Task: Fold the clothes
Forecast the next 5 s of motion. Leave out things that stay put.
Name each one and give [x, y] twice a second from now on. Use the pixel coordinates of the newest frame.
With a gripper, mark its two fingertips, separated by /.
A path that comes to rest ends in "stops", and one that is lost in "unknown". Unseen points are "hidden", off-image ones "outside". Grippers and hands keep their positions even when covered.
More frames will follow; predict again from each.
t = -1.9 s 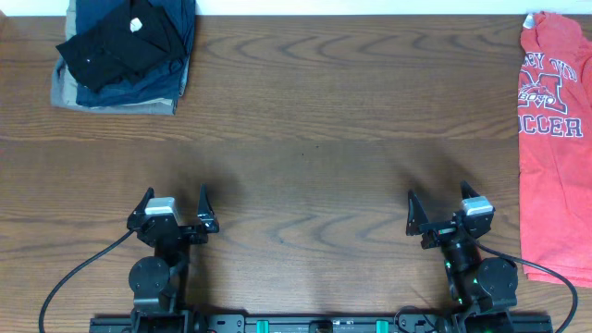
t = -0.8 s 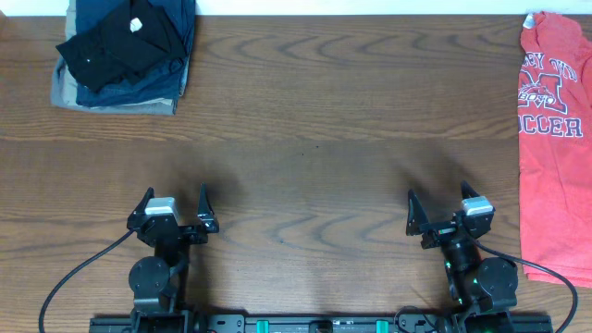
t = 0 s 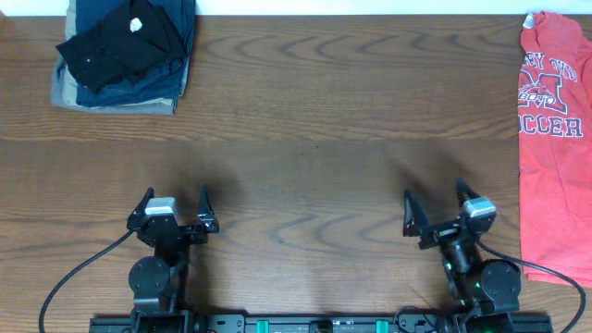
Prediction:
red soccer t-shirt: [559, 153] [559, 153] [559, 153] [559, 153] [559, 153] [559, 153] [559, 153] [559, 153] [559, 153] [559, 153] [535, 142]
robot's right gripper: [406, 193]/[451, 180] [399, 206]/[432, 178] [411, 138]/[459, 124] [546, 49]/outside outside outside outside outside outside outside [474, 43]/[474, 43]

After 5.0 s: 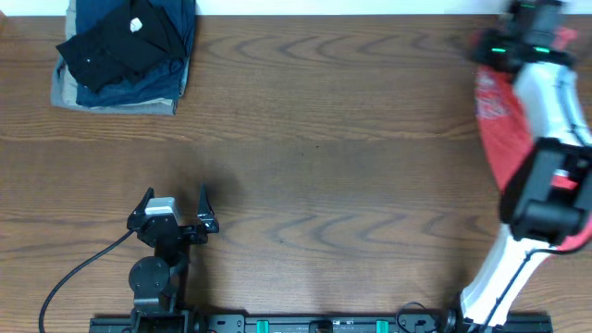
red soccer t-shirt: [535, 142] [402, 120] [341, 137] [333, 163] stops
robot's right gripper: [474, 43]/[474, 43] [288, 107]/[288, 107] [284, 139]/[284, 139] [276, 167]/[304, 153] [349, 122]/[398, 118] [406, 80]/[445, 87] [383, 89]/[417, 95] [385, 89]/[410, 93] [396, 90]/[408, 92] [403, 89]/[403, 89] [405, 91]/[405, 91]

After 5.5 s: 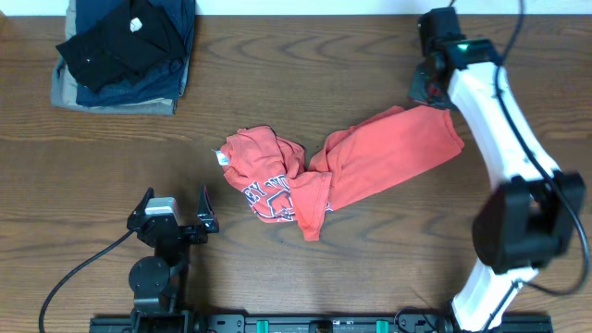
red soccer t-shirt: [333, 165] [336, 168] [343, 172] [367, 177] stops
robot's left gripper: [155, 189]/[203, 186] [155, 189]/[203, 186] [155, 189]/[203, 186] [155, 189]/[203, 186] [155, 189]/[203, 186] [155, 189]/[203, 186] [184, 189]/[221, 188] [216, 194]/[247, 203] [245, 189]/[284, 208] [311, 198]/[347, 227] [323, 207]/[357, 234]
robot's right gripper: [438, 98]/[438, 98] [475, 137]/[475, 137] [487, 185]/[487, 185] [495, 184]/[507, 191] [455, 166]/[497, 188] [452, 155]/[492, 180] stops

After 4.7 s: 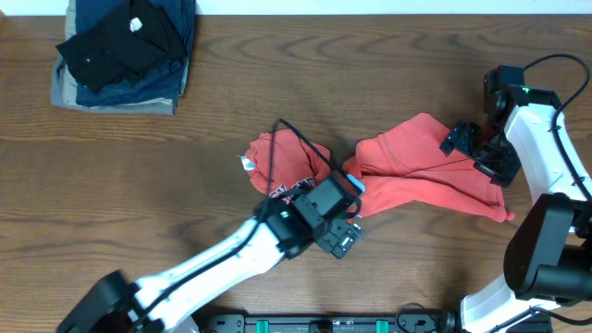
red soccer t-shirt: [367, 177] [367, 177] [367, 177] [367, 177] [367, 177] [368, 176] [369, 173] [351, 155] [333, 144] stops
robot's left gripper: [319, 203]/[353, 233] [328, 201]/[363, 228] [327, 204]/[357, 228] [324, 201]/[353, 221] [330, 203]/[347, 215] [340, 204]/[341, 205] [329, 168]/[330, 168] [269, 97]/[270, 97] [198, 90]/[243, 80] [194, 137]/[244, 138] [224, 187]/[269, 193]

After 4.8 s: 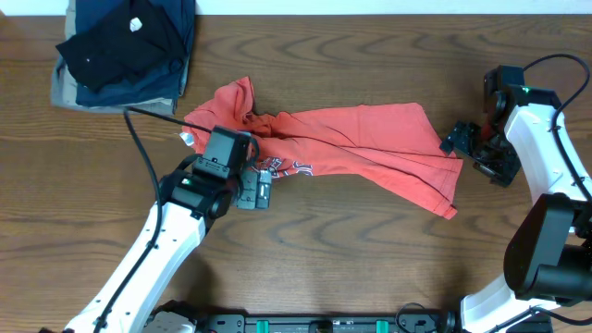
red soccer t-shirt: [329, 144] [329, 144] [329, 144] [329, 144] [329, 144] [329, 144] [330, 145] [330, 145] [336, 151] [346, 160] [356, 169]
robot's right gripper: [451, 155]/[490, 180] [429, 150]/[464, 179] [405, 147]/[442, 172] [416, 155]/[450, 174] [421, 147]/[443, 160] [412, 152]/[439, 167] [416, 162]/[427, 168] [430, 166]/[430, 166] [436, 171]/[436, 171] [454, 181]/[454, 181] [449, 182]/[466, 192]

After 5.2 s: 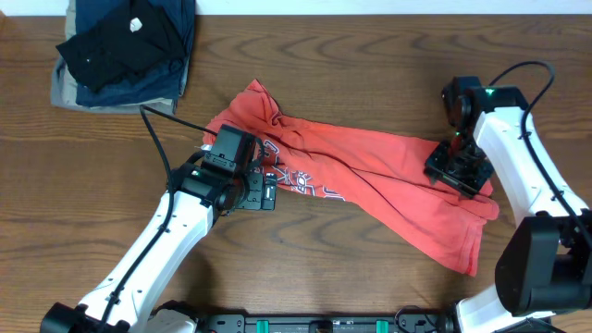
red soccer t-shirt: [360, 173] [360, 173] [360, 173] [360, 173] [360, 173] [360, 174] [359, 177] [352, 183] [345, 188] stops
robot's left gripper: [228, 188]/[272, 192] [245, 180]/[287, 183] [265, 142]/[300, 142] [266, 151]/[296, 148] [269, 153]/[289, 150] [278, 156]/[279, 155] [261, 160]/[262, 160] [239, 204]/[240, 203] [227, 228]/[228, 228] [240, 179]/[270, 177] [230, 179]/[256, 181]
robot's right gripper: [436, 184]/[459, 198] [402, 176]/[443, 196] [401, 170]/[441, 189] [399, 179]/[437, 198] [398, 180]/[437, 199] [398, 180]/[437, 199] [398, 180]/[437, 200] [398, 181]/[437, 200] [398, 181]/[437, 201] [393, 180]/[431, 200] [392, 179]/[430, 199]

